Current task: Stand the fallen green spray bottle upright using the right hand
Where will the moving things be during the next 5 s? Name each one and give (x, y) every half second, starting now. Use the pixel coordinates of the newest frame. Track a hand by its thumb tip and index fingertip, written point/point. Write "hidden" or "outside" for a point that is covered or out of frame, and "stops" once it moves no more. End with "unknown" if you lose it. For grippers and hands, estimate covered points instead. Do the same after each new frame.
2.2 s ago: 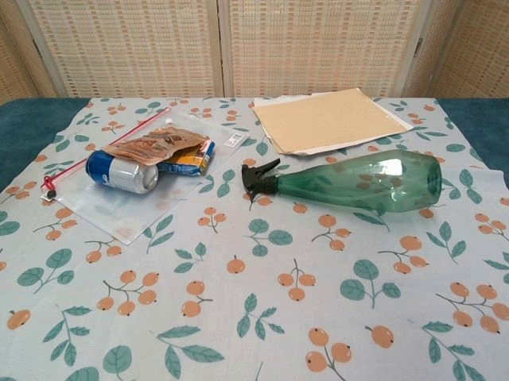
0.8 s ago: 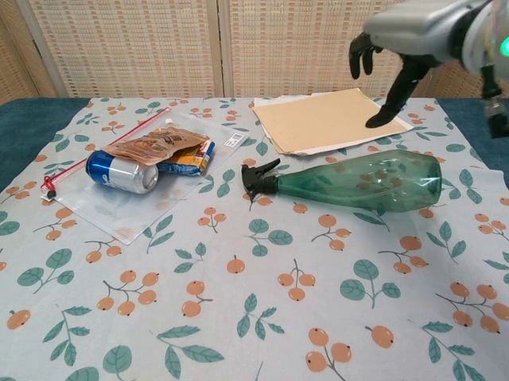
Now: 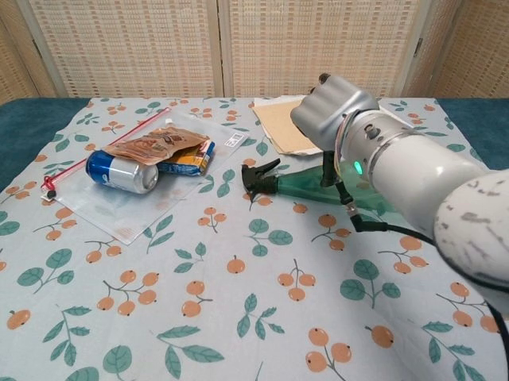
green spray bottle: (356, 182) (356, 182) (355, 181) (355, 180) (357, 183) (359, 188) (347, 174) (324, 148) (280, 91) (352, 99) (350, 133)
five-fingered robot hand: (325, 185)/(311, 138) (318, 195)/(321, 156) (305, 199)/(313, 163) (297, 202)/(304, 166) (297, 203)/(302, 170) (298, 200)/(303, 174) (283, 183)/(293, 161) (258, 155)/(275, 137) (224, 59)/(251, 39) (344, 36)/(364, 17) (332, 81)/(350, 56)

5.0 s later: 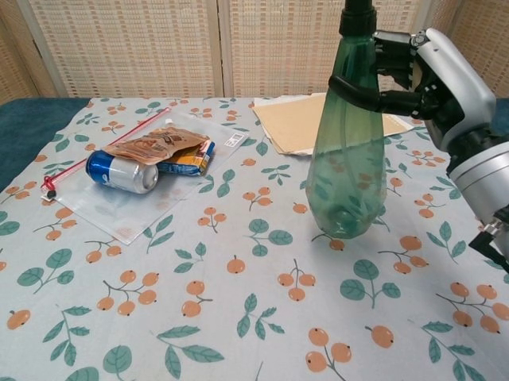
green spray bottle: (350, 133) (354, 150) (354, 157) (361, 160) (372, 161) (380, 160) (384, 158) (388, 157) (387, 155) stops
five-fingered robot hand: (332, 81)/(350, 56) (333, 109)/(350, 80) (334, 123)/(349, 90) (341, 131)/(354, 99) (353, 140)/(360, 108) (362, 140)/(365, 100) (362, 169)/(360, 106) (372, 198)/(363, 112) (407, 213)/(389, 119) (445, 218)/(420, 123) outside

